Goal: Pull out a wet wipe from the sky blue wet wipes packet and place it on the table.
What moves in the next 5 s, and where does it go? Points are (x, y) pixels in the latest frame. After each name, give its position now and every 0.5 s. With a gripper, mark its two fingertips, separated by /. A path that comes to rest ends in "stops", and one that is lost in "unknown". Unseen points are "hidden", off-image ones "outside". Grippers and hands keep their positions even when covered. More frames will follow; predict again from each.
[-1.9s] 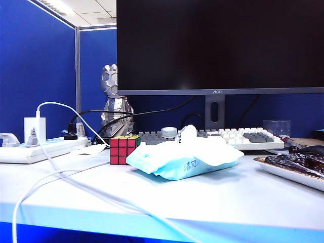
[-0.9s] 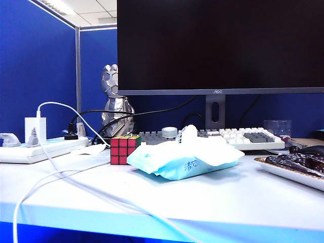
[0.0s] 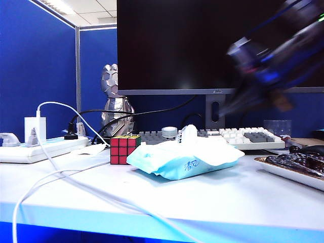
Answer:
white wet wipe: (188, 138) (188, 138) (188, 138) (188, 138) (187, 136) (185, 127) (186, 98) (213, 73) (250, 87) (259, 113) (251, 145)
sky blue wet wipes packet: (184, 158) (184, 158) (184, 158) (184, 158) (184, 157) (184, 152) stops
robot's right gripper: (222, 110)/(224, 112) (199, 124)/(210, 128) (197, 132)/(206, 134) (188, 131)/(197, 132) (189, 137)/(190, 137) (186, 121)/(187, 122) (185, 74)/(186, 74) (213, 16)/(215, 16) (243, 43)/(244, 44) (249, 58)/(250, 59) (243, 74)/(251, 80)

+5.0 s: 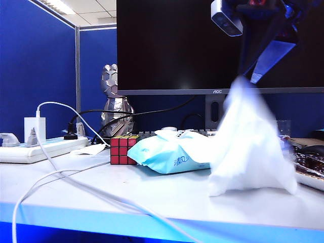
white wet wipe: (250, 148) (266, 188) stops
robot's right gripper: (241, 72)/(252, 81) (230, 68)/(244, 79) outside outside outside outside outside outside outside stops

